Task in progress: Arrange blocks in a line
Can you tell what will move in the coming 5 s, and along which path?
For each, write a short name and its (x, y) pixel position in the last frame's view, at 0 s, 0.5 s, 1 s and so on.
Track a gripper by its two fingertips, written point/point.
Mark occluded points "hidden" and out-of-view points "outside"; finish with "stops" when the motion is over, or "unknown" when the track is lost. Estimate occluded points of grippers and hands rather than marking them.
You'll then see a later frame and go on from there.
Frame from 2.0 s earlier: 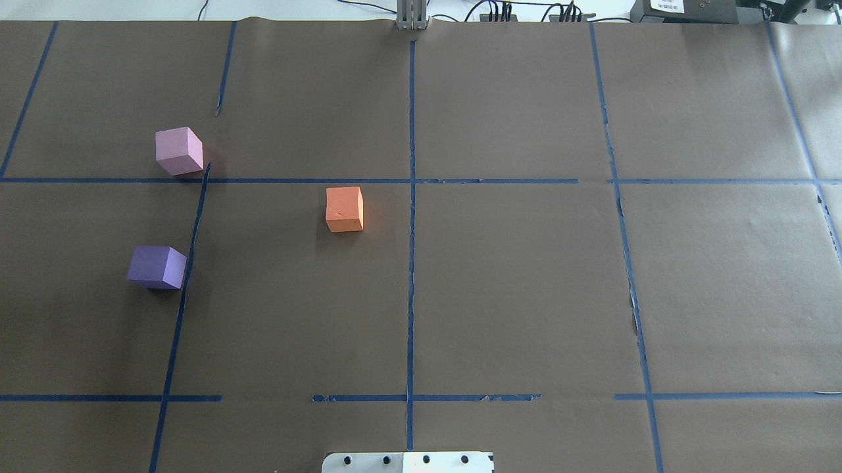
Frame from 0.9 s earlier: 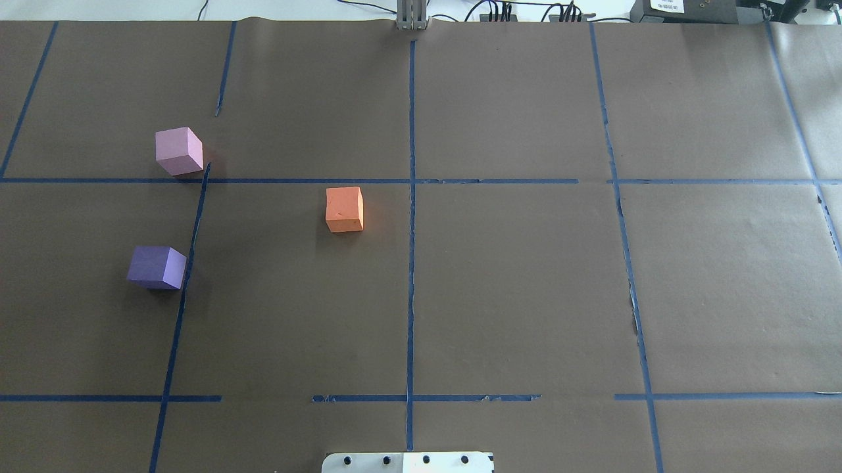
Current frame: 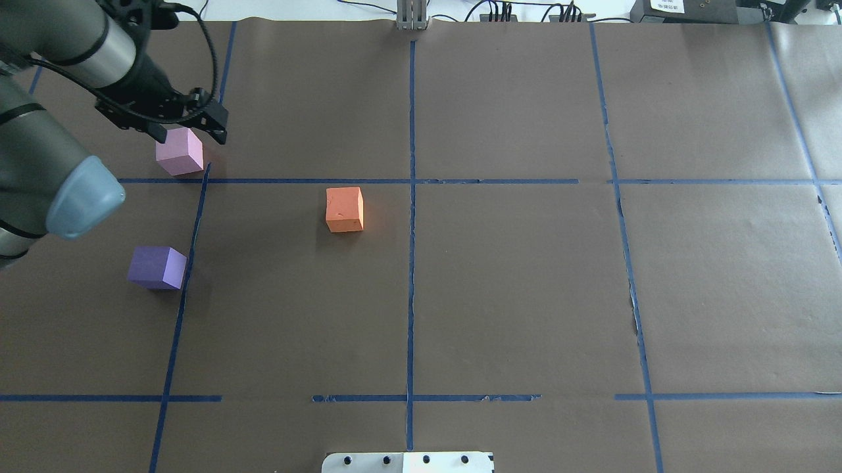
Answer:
orange block: (345, 209) (345, 209) (345, 209) (345, 209) (345, 209) (345, 210) (346, 209) (342, 189) (283, 184) (208, 191) (181, 191)
robot's left gripper: (159, 135)/(214, 137) (238, 171)/(294, 171) (281, 181)/(335, 180) (311, 200)/(361, 197) (318, 207)/(366, 204) (322, 209)/(369, 206) (330, 216)/(368, 213) (329, 194)/(356, 192) (266, 191)/(296, 188) (194, 197)/(223, 197) (162, 195)/(190, 196)

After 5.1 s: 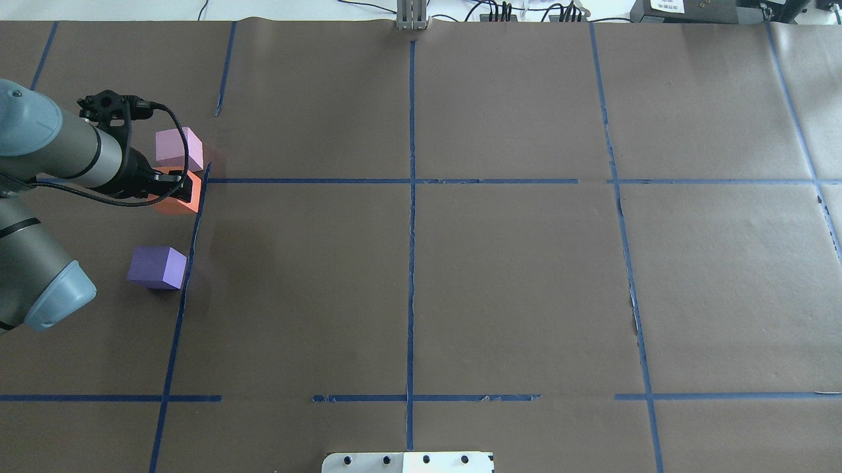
orange block: (175, 191) (173, 194) (168, 198) (163, 201) (166, 207) stops
robot's left gripper: (160, 196)/(188, 196) (158, 198)/(185, 199) (153, 202)/(180, 204) (150, 205)/(177, 207) (150, 209)/(177, 212) (140, 208)/(185, 213) (128, 181)/(177, 185) (57, 111)/(109, 123) outside outside outside

